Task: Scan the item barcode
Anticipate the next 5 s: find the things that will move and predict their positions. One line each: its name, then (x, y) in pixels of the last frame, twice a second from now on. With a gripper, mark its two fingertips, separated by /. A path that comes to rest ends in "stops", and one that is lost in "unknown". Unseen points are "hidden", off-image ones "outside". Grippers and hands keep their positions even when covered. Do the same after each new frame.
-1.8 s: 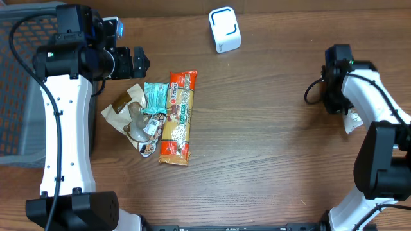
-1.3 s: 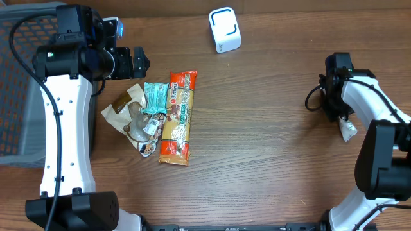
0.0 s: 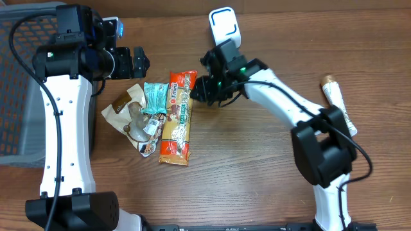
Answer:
orange spaghetti pack: (178, 117) (205, 117) (233, 116) (260, 116) (250, 121) (244, 124) (244, 124) (242, 123) (241, 122) (242, 123) (244, 124)
right gripper: (191, 96)/(196, 99) (210, 103)/(218, 104) (229, 111)/(240, 110) (248, 119)/(263, 116) (215, 137)/(229, 132) (210, 125)/(229, 120) (232, 94)/(257, 91) (235, 101)/(254, 99) (238, 109)/(251, 108) (236, 113)/(251, 110) (231, 114)/(253, 110)

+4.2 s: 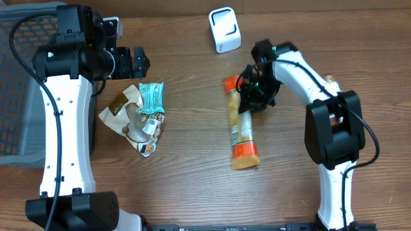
orange spaghetti pack: (240, 122) (243, 123) (245, 125) (238, 125) (228, 125) (219, 125) (253, 125) (252, 124) (246, 126) (250, 126) (258, 123)
right gripper: (239, 112)/(250, 111) (234, 113)/(252, 110) (229, 114)/(253, 109) (225, 115)/(247, 112) (222, 116)/(239, 115) (219, 117)/(231, 119) (246, 115)/(260, 114) (242, 117)/(256, 116) (234, 117)/(252, 115) (239, 120)/(259, 118) (248, 113)/(265, 112)

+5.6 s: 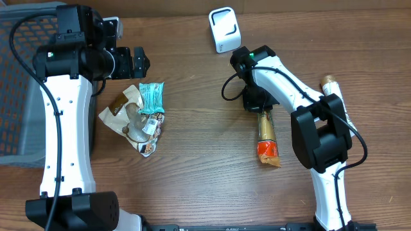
orange spaghetti pack: (264, 120) (244, 117) (234, 118) (234, 124) (229, 126) (229, 114) (240, 79) (251, 31) (234, 20) (217, 14) (209, 15)
right gripper: (256, 112)/(270, 110) (235, 109)/(248, 108) (225, 111)/(238, 110) (226, 115)/(240, 115) (223, 116)/(236, 117) (226, 104)/(238, 106) (237, 72)/(248, 74) (247, 40)/(256, 37) (231, 26)/(237, 18) (219, 19)/(222, 10) (213, 21)/(215, 11)

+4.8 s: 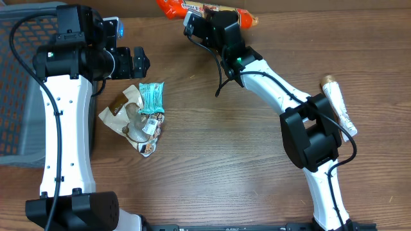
orange spaghetti pack: (207, 12) (211, 19) (218, 34) (270, 77) (312, 105) (321, 107) stops
beige and brown snack pouch: (132, 121) (132, 121) (132, 121) (132, 121) (132, 121) (132, 121) (132, 121) (132, 121) (132, 121) (133, 123) (189, 133)
right gripper: (213, 18)/(215, 8) (213, 24)/(215, 14) (216, 39)/(221, 30) (264, 76)/(275, 70) (302, 99)/(318, 96) (299, 96)/(321, 91) (224, 67)/(235, 72) (179, 87)/(187, 93) (154, 116)/(162, 120) (163, 126)/(171, 132) (211, 116)/(216, 117)

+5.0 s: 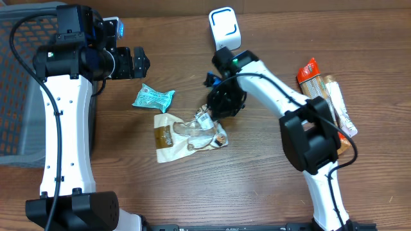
beige and brown snack pouch: (189, 133) (193, 133) (193, 133) (193, 133) (194, 131) (198, 127) (195, 124) (194, 124) (190, 125) stops
right gripper: (211, 116)/(216, 117) (224, 88)/(230, 89) (204, 114)/(211, 112) (184, 141)/(192, 136) (183, 144)/(192, 140) (211, 111)/(218, 114) (205, 99)/(210, 103) (204, 104)/(211, 106) (187, 110)/(196, 113) (189, 112)/(196, 117) (188, 112)/(196, 117)

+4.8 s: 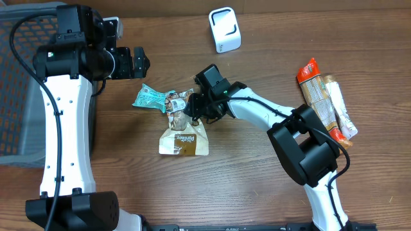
beige and brown snack pouch: (184, 123) (194, 124) (205, 126) (212, 131) (211, 131) (208, 131) (203, 129) (200, 128) (211, 129) (214, 129) (220, 124)
right gripper: (185, 112)/(193, 117) (194, 112)/(200, 116) (201, 114)/(206, 117) (203, 120)/(209, 121) (199, 117)/(207, 119) (195, 116)/(203, 119) (188, 116)/(195, 122) (182, 115)/(189, 126) (196, 95)/(202, 108) (170, 124)/(178, 136) (173, 120)/(180, 131)

